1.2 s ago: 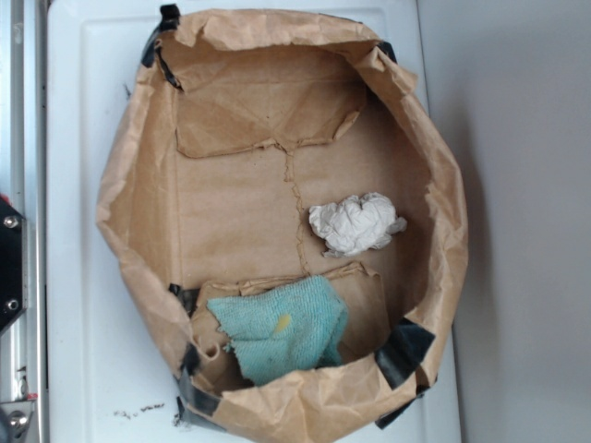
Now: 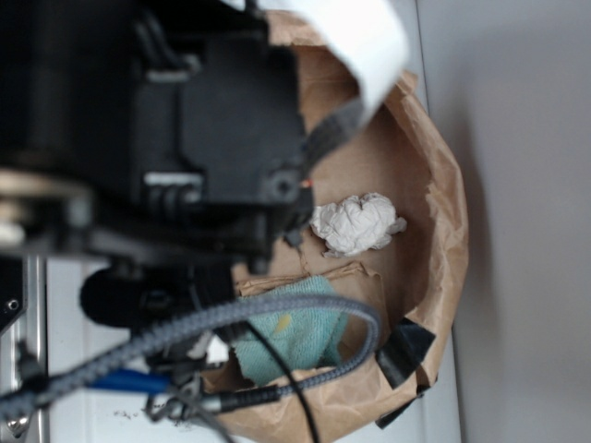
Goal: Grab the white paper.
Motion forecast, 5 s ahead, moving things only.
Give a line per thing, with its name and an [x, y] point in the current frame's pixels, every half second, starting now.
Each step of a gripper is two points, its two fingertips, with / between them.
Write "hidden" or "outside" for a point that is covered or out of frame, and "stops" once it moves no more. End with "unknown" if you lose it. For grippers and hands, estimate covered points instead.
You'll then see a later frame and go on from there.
crumpled white paper: [356, 224] hidden [356, 224] [356, 224] [356, 225] [355, 228] [354, 228] [352, 224] [348, 221] [340, 220] [312, 192]
black robot gripper: [208, 189]/[212, 323] [257, 186]/[259, 301] [334, 180]/[334, 266] [359, 180]/[359, 255] [364, 176]/[365, 254] [377, 166]/[381, 249] [379, 169]/[383, 247] [363, 190]/[365, 249] [351, 202]/[352, 250] [344, 200]/[344, 247] [323, 171]/[323, 218]

